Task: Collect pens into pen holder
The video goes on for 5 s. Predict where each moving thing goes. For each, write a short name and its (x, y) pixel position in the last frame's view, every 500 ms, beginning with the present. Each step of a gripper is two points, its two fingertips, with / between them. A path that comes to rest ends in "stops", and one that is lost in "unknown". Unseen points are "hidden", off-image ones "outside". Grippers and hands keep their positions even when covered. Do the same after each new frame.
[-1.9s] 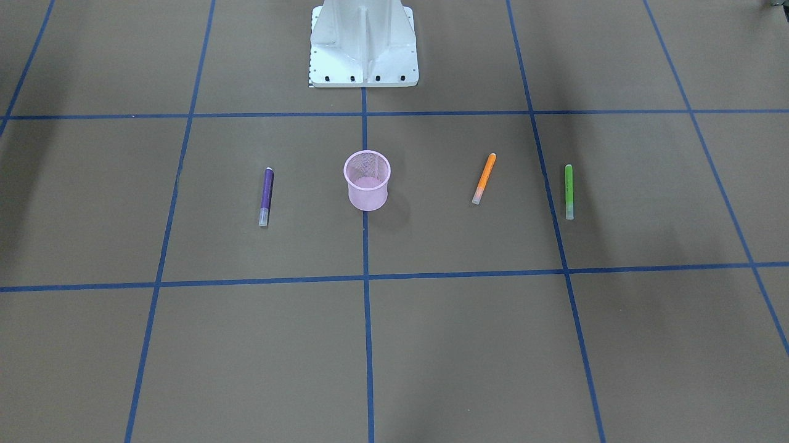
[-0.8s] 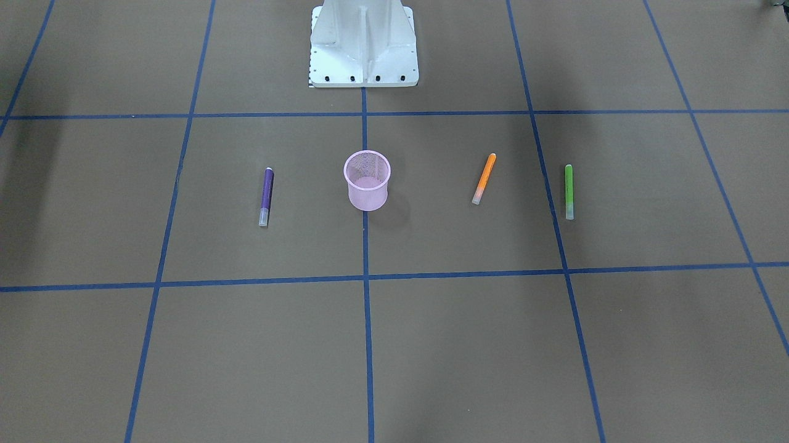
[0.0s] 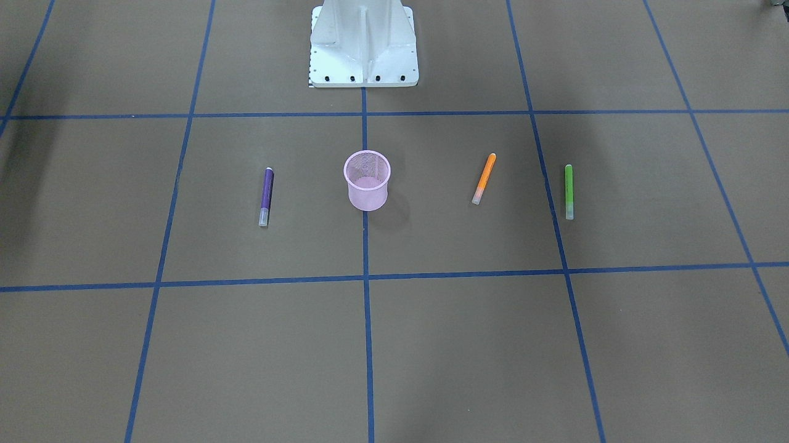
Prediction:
yellow pen: hidden hidden hidden hidden hidden hidden hidden hidden hidden (79, 265) (166, 236)
robot's left gripper: outside outside outside outside outside outside outside outside outside outside/(774, 164) outside/(752, 165)
robot's right gripper: outside outside outside outside outside outside outside outside outside (80, 273)/(70, 280) (219, 226)/(210, 233)

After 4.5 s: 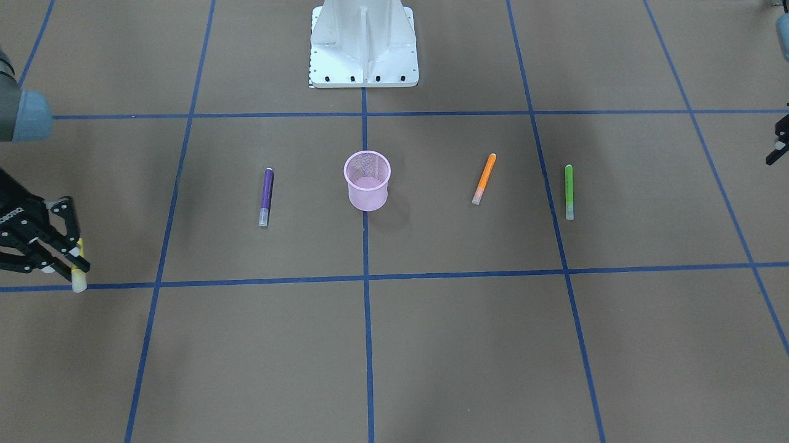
yellow pen: (79, 265) (174, 234) (269, 203) (364, 172) (371, 178) stops
robot's left gripper: outside/(770, 164) outside/(752, 165) outside/(749, 166) outside/(749, 166) outside/(749, 166) outside/(743, 168) (740, 194)/(694, 176) (644, 206)/(601, 195) (601, 213)/(561, 203) (582, 219)/(560, 214) (580, 217)/(566, 214)
robot's right gripper: (89, 271)/(79, 278) (231, 221)/(222, 229) (350, 175)/(342, 182) (379, 173)/(372, 179) (388, 164)/(370, 179) (395, 146)/(356, 178) (318, 199)/(268, 222) (135, 239)/(71, 257) (1, 229)/outside outside outside

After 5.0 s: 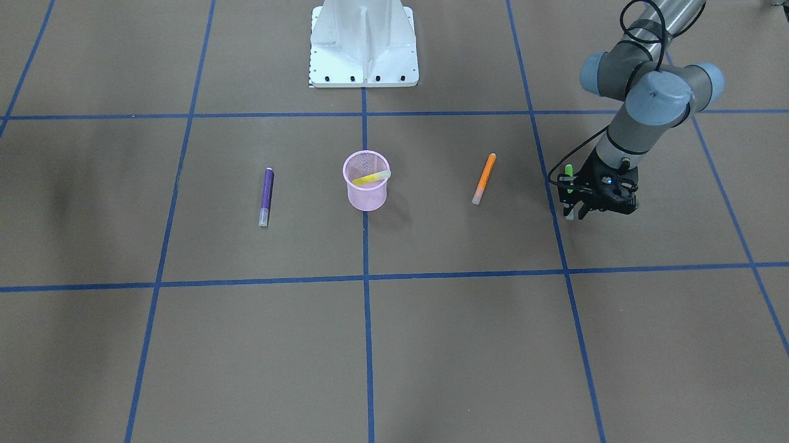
green pen: (570, 192) (570, 192) (571, 191) (572, 191) (572, 191) (572, 191) (567, 187) (509, 170) (448, 151) (402, 147) (374, 158)
robot's left gripper: (579, 217)/(566, 214) (584, 213)/(570, 210) (583, 211)/(569, 208) (582, 211)/(568, 208) (581, 210)/(567, 207) (578, 209)/(567, 207) (571, 204)/(564, 202) (526, 184)/(519, 180) (454, 159)/(447, 152) (366, 155)/(360, 147) (352, 170)/(346, 162)

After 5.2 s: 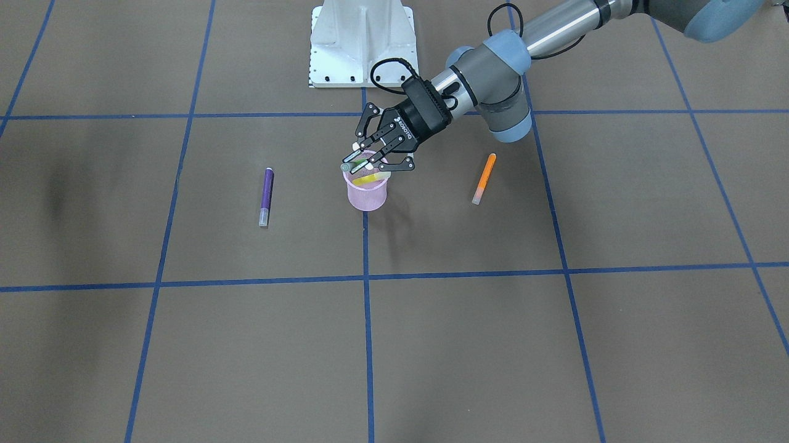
green pen: (361, 164) (364, 171) (366, 179) stops
robot's left gripper: (350, 171)/(345, 163) (356, 178)/(335, 148) (361, 173)/(331, 133) (398, 153)/(358, 119) (481, 166)/(436, 144) (512, 174)/(465, 155) stops
robot's right gripper: outside outside outside (61, 235)/(2, 249) (167, 218)/(115, 226) (242, 206)/(195, 207) (277, 200)/(233, 198) (279, 198)/(244, 197) (273, 202)/(247, 201) (275, 199)/(253, 198) (270, 199)/(257, 199)

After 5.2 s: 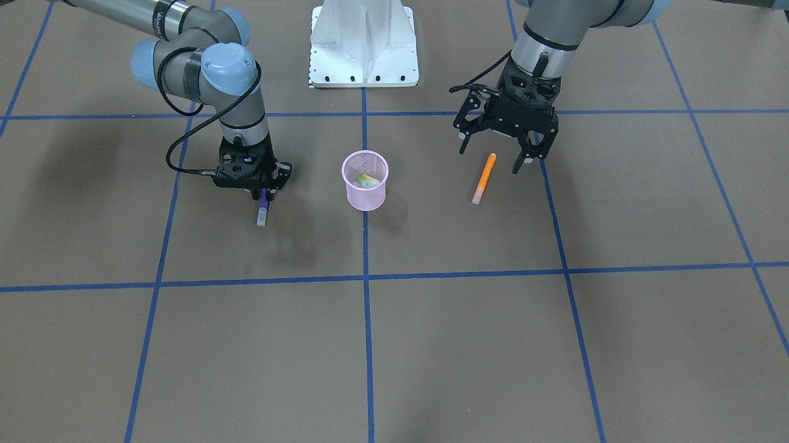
purple pen: (264, 197) (265, 197) (274, 193) (300, 183) (326, 174) (347, 167) (357, 175) (361, 182) stops
robot's left gripper: (512, 171)/(464, 152) (512, 171)/(464, 152) (511, 171)/(464, 153) (512, 172)/(465, 154) (512, 175)/(466, 157) (512, 175)/(466, 157) (512, 177)/(466, 160) (512, 179)/(466, 161) (510, 185)/(465, 170) (495, 174)/(453, 162) (486, 182)/(449, 171)
robot's right gripper: (270, 199)/(257, 198) (269, 199)/(262, 198) (271, 203)/(263, 203) (288, 200)/(279, 201) (334, 183)/(325, 185) (355, 176)/(346, 178) (363, 170)/(353, 173) (383, 153)/(346, 165) (355, 184)/(306, 199) (231, 238)/(174, 246) (71, 256)/(4, 271)

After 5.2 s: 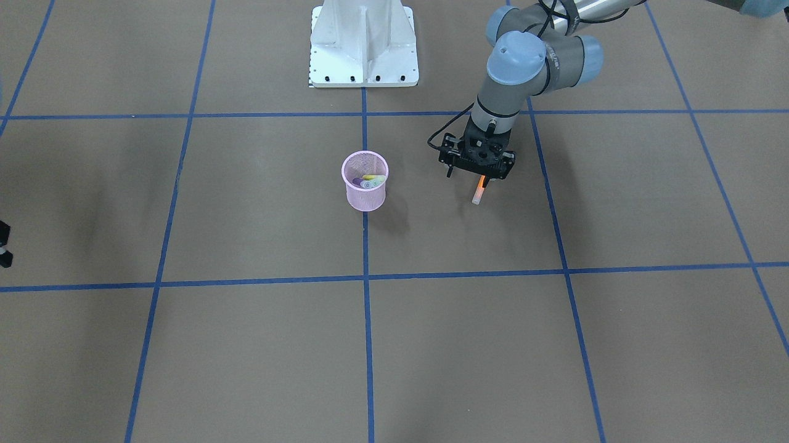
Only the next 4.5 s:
orange pen: (485, 178) (485, 178) (484, 178) (483, 178) (482, 178) (450, 164) (414, 161) (380, 163) (356, 168) (357, 178)
robot's left gripper: (484, 185)/(450, 175) (488, 188)/(460, 178) (490, 189)/(466, 182) (487, 190)/(472, 185) (484, 189)/(477, 186) (455, 175)/(448, 171) (399, 153)/(392, 147) (359, 162)/(353, 154) (351, 176)/(345, 168) (361, 185)/(345, 166)
robot's right gripper: (9, 264)/outside outside outside outside outside outside outside outside outside outside

